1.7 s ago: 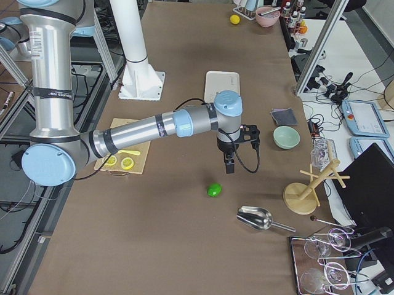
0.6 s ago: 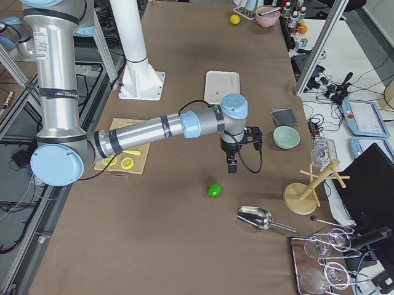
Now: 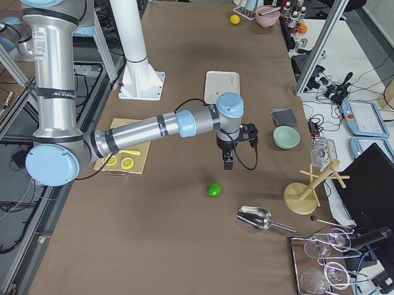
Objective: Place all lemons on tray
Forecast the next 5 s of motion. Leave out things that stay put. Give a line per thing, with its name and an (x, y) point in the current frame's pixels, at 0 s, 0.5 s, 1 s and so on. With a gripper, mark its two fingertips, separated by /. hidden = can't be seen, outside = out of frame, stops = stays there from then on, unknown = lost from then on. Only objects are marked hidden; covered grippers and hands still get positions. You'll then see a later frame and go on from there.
robot's left gripper: outside outside/(238, 2) (240, 3)/(236, 8) (239, 11)/(234, 15) (240, 12)/(233, 16) (238, 12)/(231, 16) (238, 11)/(231, 15) (238, 12)/(230, 16) (238, 15)/(231, 20) stops
robot's right gripper: (224, 149)/(227, 168) (224, 145)/(227, 163) (222, 141)/(225, 158) (220, 140)/(223, 157) (220, 137)/(223, 153) stops

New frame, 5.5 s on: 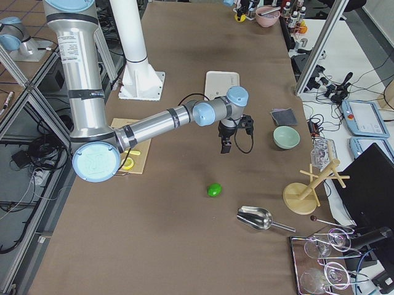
yellow lemon: (240, 17) (234, 34) (228, 50) (222, 64) (217, 70) (217, 73) stops
robot's left gripper: (241, 16)/(237, 20) (237, 29)/(236, 32) (229, 47)/(231, 51) (220, 65)/(222, 68) (215, 68)/(217, 73) (216, 64)/(218, 69) (225, 50)/(228, 54) (234, 37)/(235, 41) (233, 34)/(232, 39) stops
robot's right gripper: (220, 137)/(223, 152) (221, 134)/(223, 149) (221, 132)/(223, 147) (221, 132)/(223, 147) (222, 130)/(223, 145) (222, 130)/(223, 145) (222, 127)/(223, 142) (220, 121)/(221, 136) (211, 129)/(217, 142) (207, 141)/(217, 153) (205, 161)/(218, 173)

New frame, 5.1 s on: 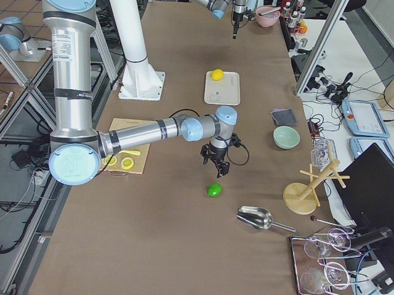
green lemon: (214, 190) (214, 190) (214, 190) (214, 190) (216, 186) (222, 175) (226, 146) (224, 116) (218, 93) stops
robot's right gripper: (205, 164)/(218, 176) (206, 180)/(218, 194) (208, 182)/(220, 196) (209, 180)/(219, 194) (209, 182)/(218, 195) (216, 177)/(221, 185) (227, 143)/(230, 151) (221, 106)/(222, 113) (216, 87)/(216, 93) (218, 83)/(218, 93) (222, 85)/(222, 95)

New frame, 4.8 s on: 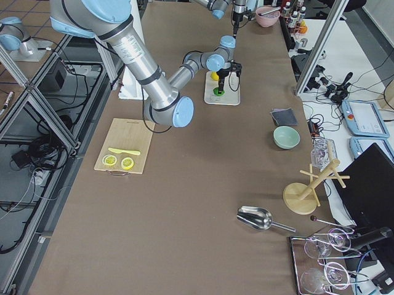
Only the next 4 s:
robot's left gripper: (233, 34)/(232, 39) (235, 31)/(234, 35) (239, 18)/(238, 22) (239, 3)/(238, 7) outside stops
robot's right gripper: (219, 83)/(219, 93) (228, 92)/(228, 103) (231, 118)/(235, 131) (228, 149)/(233, 165) (217, 170)/(220, 189) stops

